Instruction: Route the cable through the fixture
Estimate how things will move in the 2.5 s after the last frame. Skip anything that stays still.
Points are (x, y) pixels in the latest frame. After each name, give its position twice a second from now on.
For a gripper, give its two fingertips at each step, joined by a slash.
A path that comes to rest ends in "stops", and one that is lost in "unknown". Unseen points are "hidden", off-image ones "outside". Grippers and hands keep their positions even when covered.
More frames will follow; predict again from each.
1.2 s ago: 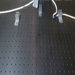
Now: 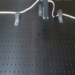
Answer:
white cable with colored bands: (35, 4) (36, 4) (36, 4) (36, 3) (36, 5) (37, 7)
robot gripper: (41, 1)/(41, 0) (42, 2)/(41, 1) (39, 5)/(39, 4) (37, 5)/(36, 4) (35, 7)/(35, 6) (34, 10)/(34, 9)

